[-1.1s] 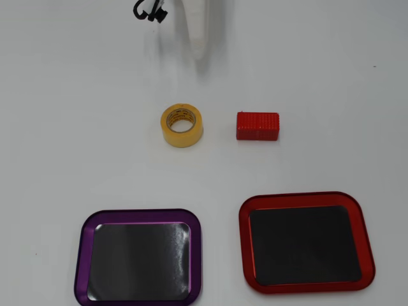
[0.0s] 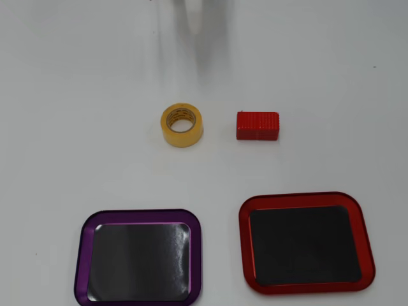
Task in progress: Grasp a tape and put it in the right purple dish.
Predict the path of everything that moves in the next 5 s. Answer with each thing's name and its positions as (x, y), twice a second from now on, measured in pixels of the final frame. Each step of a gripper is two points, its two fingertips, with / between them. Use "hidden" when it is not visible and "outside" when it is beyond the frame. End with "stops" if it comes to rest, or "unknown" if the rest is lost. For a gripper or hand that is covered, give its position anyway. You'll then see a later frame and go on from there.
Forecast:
yellow tape roll: (182, 125) (182, 125) (182, 125) (180, 120) (178, 112) (173, 116) (163, 137) (133, 191) (135, 222) (138, 252) (138, 252)
gripper: (191, 33)/(191, 33) (194, 61)/(197, 75) (191, 91)/(193, 107) (177, 101)/(177, 116) (176, 101)/(176, 102) (166, 80)/(166, 80) (154, 120)/(154, 120) (134, 201)/(134, 201) (132, 207)/(132, 209) (139, 182)/(139, 187) (139, 30)/(130, 33)

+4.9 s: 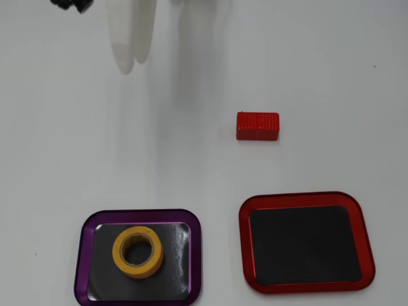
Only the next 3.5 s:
gripper: (134, 59)/(127, 63) (162, 2)/(153, 3) (177, 43)/(171, 46) (199, 50)/(196, 56) (199, 49)/(199, 49) stops

